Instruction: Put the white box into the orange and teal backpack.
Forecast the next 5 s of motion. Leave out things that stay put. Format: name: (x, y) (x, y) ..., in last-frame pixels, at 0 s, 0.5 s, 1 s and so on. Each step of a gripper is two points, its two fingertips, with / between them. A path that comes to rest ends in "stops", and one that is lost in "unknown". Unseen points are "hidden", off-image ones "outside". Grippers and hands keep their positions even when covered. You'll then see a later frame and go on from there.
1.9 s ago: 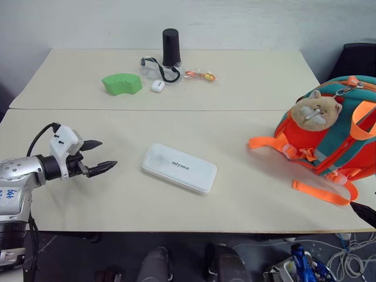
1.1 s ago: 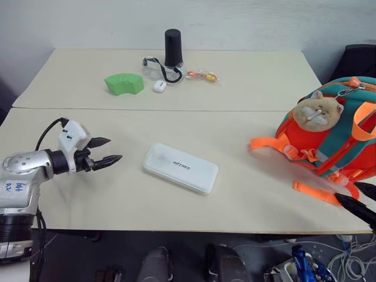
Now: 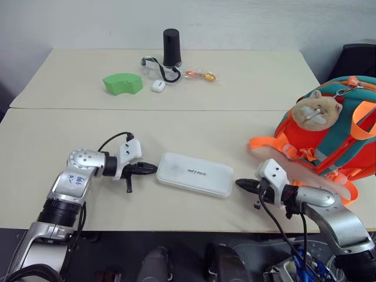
white box: (195, 175) (197, 176) (195, 176) (198, 175) (200, 173) (202, 171) (201, 164) (199, 157) (192, 147) (183, 136) (174, 126)
orange and teal backpack: (336, 132) (336, 132) (336, 132) (336, 132) (336, 132) (336, 132) (336, 132) (336, 132) (328, 135) (317, 138) (307, 141)
beige plush keychain: (317, 112) (317, 112) (317, 112) (317, 112) (317, 112) (317, 112) (317, 112) (317, 112) (301, 116) (280, 121) (260, 126)
left gripper: (158, 169)/(156, 167) (157, 173)/(155, 170) (160, 171)/(156, 172) (175, 171)/(171, 172) (188, 172)/(183, 173) (189, 170)/(186, 170) (185, 167)/(183, 165) (178, 165)/(176, 161) (172, 157)/(170, 152) (166, 146)/(165, 142) (160, 136)/(159, 132)
right gripper: (235, 182)/(237, 180) (237, 177)/(239, 175) (235, 178)/(238, 176) (236, 180)/(238, 178) (236, 183)/(238, 180) (236, 186)/(238, 183) (270, 178)/(278, 175) (327, 162)/(345, 158) (319, 165)/(337, 158) (295, 171)/(309, 162) (272, 178)/(282, 166)

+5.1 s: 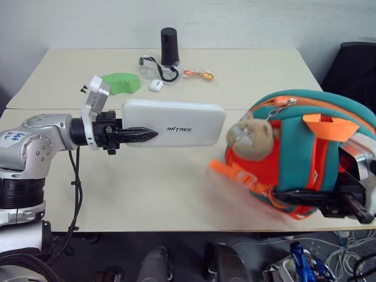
white box: (173, 123) (175, 126) (184, 136) (216, 140) (218, 142) (206, 138) (227, 146) (232, 148) (234, 139) (245, 146) (274, 160)
orange and teal backpack: (301, 150) (291, 175) (294, 175) (300, 176) (302, 178) (305, 182) (306, 185) stops
beige plush keychain: (251, 139) (250, 175) (253, 178) (256, 173) (259, 174) (263, 181) (261, 184) (260, 183) (266, 181) (266, 184) (266, 186)
left gripper: (159, 133)/(157, 129) (155, 137)/(154, 132) (164, 146)/(164, 140) (200, 150)/(201, 142) (201, 151)/(202, 142) (184, 147)/(186, 139) (210, 154)/(212, 146) (215, 157)/(216, 148) (213, 148)/(214, 140) (232, 156)/(233, 146) (265, 168)/(265, 158)
right gripper: (272, 194)/(281, 182) (290, 236)/(295, 222) (287, 234)/(292, 221) (283, 232)/(288, 220) (281, 233)/(287, 221) (284, 239)/(290, 226) (285, 244)/(291, 231) (284, 248)/(290, 234) (289, 253)/(295, 239) stops

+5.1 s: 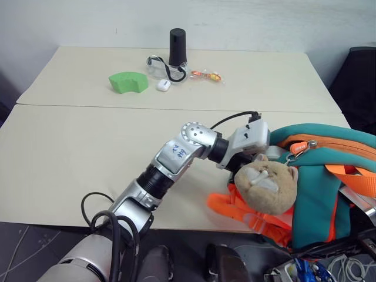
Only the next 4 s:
orange and teal backpack: (309, 186) (306, 182) (305, 179) (303, 178) (302, 177) (301, 177) (300, 175) (300, 173) (300, 172)
beige plush keychain: (266, 186) (265, 184) (264, 181) (258, 169) (247, 145) (232, 134) (222, 152) (212, 169) (209, 170)
left gripper: (271, 171)/(272, 160) (239, 179)/(246, 149) (241, 187)/(249, 147) (253, 180)/(260, 144) (244, 145)/(246, 125) (230, 128)/(230, 119) (218, 148)/(218, 137) (206, 168)/(207, 156) (193, 179)/(197, 160)
right gripper: (291, 254)/(296, 241) (284, 241)/(290, 229) (280, 235)/(286, 223) (278, 233)/(284, 221) (278, 232)/(284, 220) (278, 233)/(284, 221) (278, 228)/(284, 217) (278, 223)/(284, 213) (281, 226)/(287, 214)

